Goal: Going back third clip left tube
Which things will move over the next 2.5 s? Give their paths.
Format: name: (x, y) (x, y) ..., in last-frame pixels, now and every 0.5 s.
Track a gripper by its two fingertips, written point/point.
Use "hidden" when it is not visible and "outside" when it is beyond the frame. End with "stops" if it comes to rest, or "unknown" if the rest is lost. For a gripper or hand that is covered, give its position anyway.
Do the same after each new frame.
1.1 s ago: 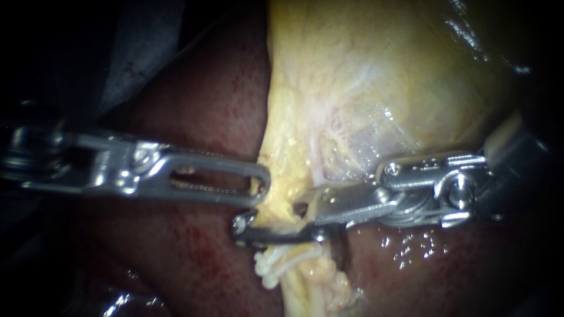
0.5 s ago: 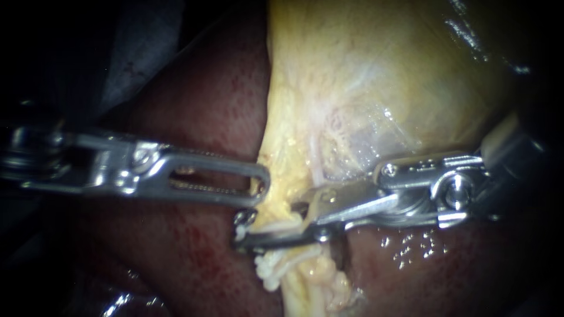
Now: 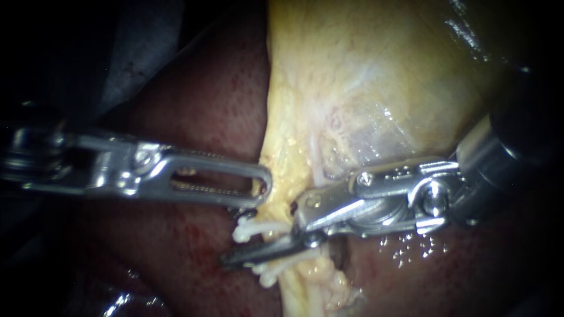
white surgical clip: (263, 228) (266, 226) (265, 227) (277, 229) (289, 231) (298, 232)
pale yellow duct: (287, 242) (287, 242) (287, 242) (295, 243) (302, 244) (308, 245)
left gripper: (271, 183)/(265, 189) (270, 183)/(264, 189) (268, 182)/(263, 188) (283, 184)/(278, 190) (299, 185)/(293, 191) (311, 186)/(306, 192)
right gripper: (222, 262)/(234, 212) (239, 262)/(248, 210) (327, 227)/(325, 171) (366, 211)/(361, 154) (404, 195)/(397, 136) (435, 182)/(426, 122)

